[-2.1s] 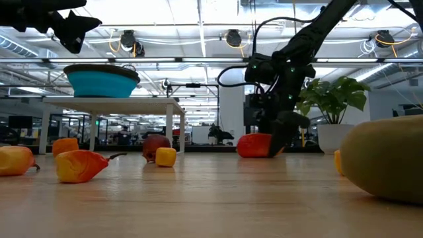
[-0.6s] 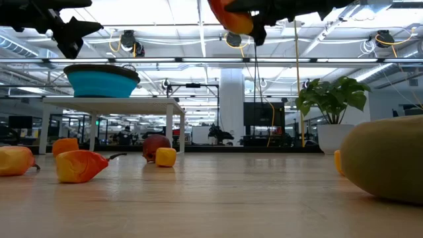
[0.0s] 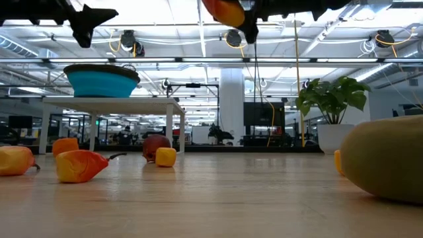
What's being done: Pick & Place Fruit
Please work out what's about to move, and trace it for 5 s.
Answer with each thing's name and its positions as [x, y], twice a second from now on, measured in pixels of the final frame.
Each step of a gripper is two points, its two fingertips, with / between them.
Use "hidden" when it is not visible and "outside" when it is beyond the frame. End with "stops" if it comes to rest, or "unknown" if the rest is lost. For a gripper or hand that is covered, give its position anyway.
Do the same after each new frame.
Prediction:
red-yellow mango: [222, 5] [217, 7] [218, 4] [219, 2] [220, 1] [220, 0] [221, 0] [220, 0] [219, 0] [216, 0] [212, 1]
robot's left gripper: [118, 12]/outside [140, 10]/outside outside outside outside outside outside outside outside outside outside
robot's right gripper: outside/[213, 15] outside/[210, 17] outside/[209, 11] outside/[209, 7] outside/[209, 5] outside/[209, 4] outside/[209, 2] outside/[209, 1] outside/[209, 2] outside/[209, 1] outside/[200, 5]

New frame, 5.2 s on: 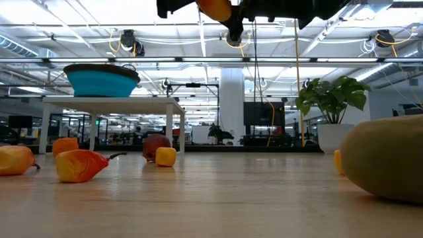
red-yellow mango: [211, 1] [211, 1] [211, 1] [208, 2] [199, 2] [189, 3] [168, 8] [146, 11] [137, 20] [125, 37] [114, 54]
robot's left gripper: outside outside [208, 1]/outside outside outside outside [169, 4]/outside [146, 10]/[156, 1] [141, 22]/[151, 14] [139, 41]/[149, 33] [109, 60]/[122, 57]
robot's right gripper: outside/[200, 4] outside/[200, 4] outside/[200, 4] outside/[201, 15] [221, 11]/[218, 36] [238, 31]/[236, 44] [243, 41]/[242, 42] [262, 22]/[262, 22] [289, 28]/[289, 28] [303, 35]/[303, 35] [306, 39]/[306, 39]

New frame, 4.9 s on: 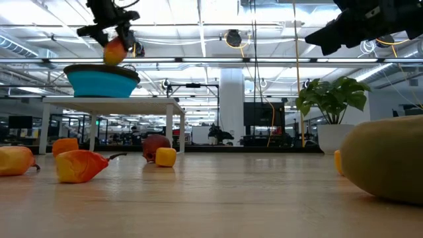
red-yellow mango: [116, 51] [109, 68] [101, 75] [102, 76] hidden hidden hidden hidden hidden hidden hidden
robot's left gripper: [115, 56]/[127, 52] [110, 72]/[123, 70] [100, 76]/[111, 77] [101, 76]/[111, 77] [102, 82]/[111, 83] [102, 85]/[110, 87] [98, 84]/[107, 86] [94, 71]/[105, 72] [100, 52]/[113, 47] [109, 38]/[121, 29] [143, 32]/[157, 17]

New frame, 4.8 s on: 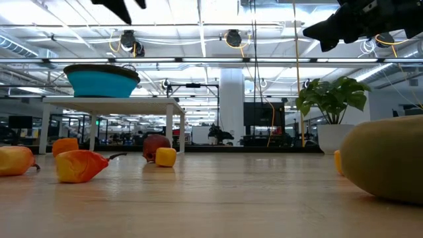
dark red pomegranate: [156, 148] [156, 148] [156, 148] [156, 148] [156, 148] [156, 148] [155, 148] [155, 148] [155, 129] [168, 70] [172, 43]
robot's left gripper: [132, 26]/[145, 11] [145, 53]/[166, 41] [150, 77]/[177, 69] [159, 85]/[189, 77] [152, 107]/[183, 106] [135, 128]/[167, 132] [132, 153]/[165, 156] [135, 157]/[166, 159] [142, 151]/[158, 152] [167, 75]/[179, 66] [182, 40]/[187, 36]
robot's right gripper: [304, 32]/[304, 32] [304, 33]/[304, 33] [309, 41]/[309, 41] [323, 42]/[323, 42] [333, 39]/[333, 39] stops

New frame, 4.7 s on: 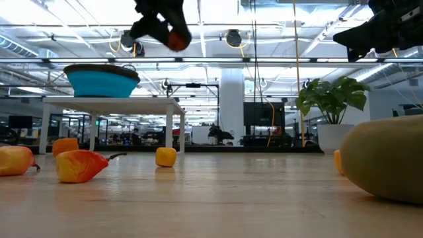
dark red pomegranate: [177, 40] [169, 45] [161, 50] [149, 49] [132, 51] [114, 62] hidden hidden hidden hidden hidden
robot's left gripper: [180, 50]/[188, 41] [182, 40]/[186, 37] [170, 54]/[181, 48] [149, 57]/[160, 52] [128, 58]/[140, 56] [112, 68]/[123, 68] [114, 78]/[125, 78] [111, 79]/[122, 80] [112, 80]/[123, 81] [110, 81]/[125, 82] [116, 52]/[129, 47]

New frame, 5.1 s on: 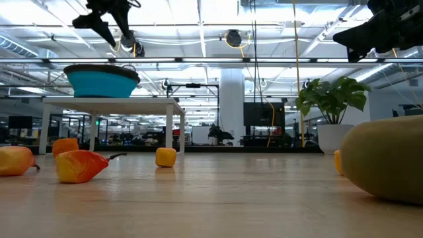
orange fruit piece: [65, 148] [65, 148] [65, 148] [65, 148] [65, 148] [65, 148] [65, 148] [65, 148] [64, 148] [63, 147] [94, 107]
robot's left gripper: [117, 47]/[129, 40] [91, 30]/[97, 21] [83, 20]/[84, 12] [92, 39]/[97, 32] [55, 70]/[80, 73] [31, 110]/[64, 120] [39, 133]/[73, 142] [46, 151]/[78, 157] [46, 154]/[77, 159] [50, 155]/[68, 158] [88, 117]/[99, 116]

